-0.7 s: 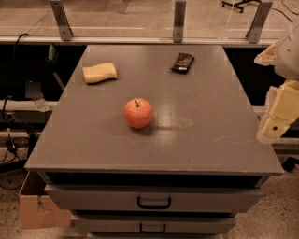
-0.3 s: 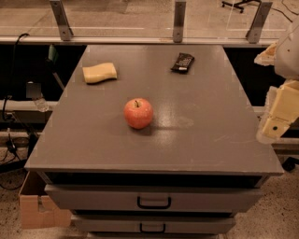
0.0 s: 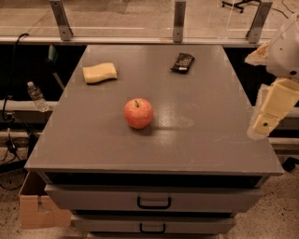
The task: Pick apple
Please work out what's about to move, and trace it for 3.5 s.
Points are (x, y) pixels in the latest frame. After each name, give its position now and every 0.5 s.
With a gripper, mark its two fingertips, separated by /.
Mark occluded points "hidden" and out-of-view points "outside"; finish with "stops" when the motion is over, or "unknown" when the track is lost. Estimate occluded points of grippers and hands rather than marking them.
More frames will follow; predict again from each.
red apple: (138, 113) (138, 113) (138, 113) (138, 113) (138, 113) (139, 110) (141, 102) (143, 96)
robot gripper: (254, 135)/(247, 60) (211, 140)/(203, 72) (179, 144)/(171, 81) (156, 145)/(150, 88) (143, 141)/(140, 92) (134, 133)/(132, 93) (134, 119)/(132, 89) (135, 110)/(132, 87)

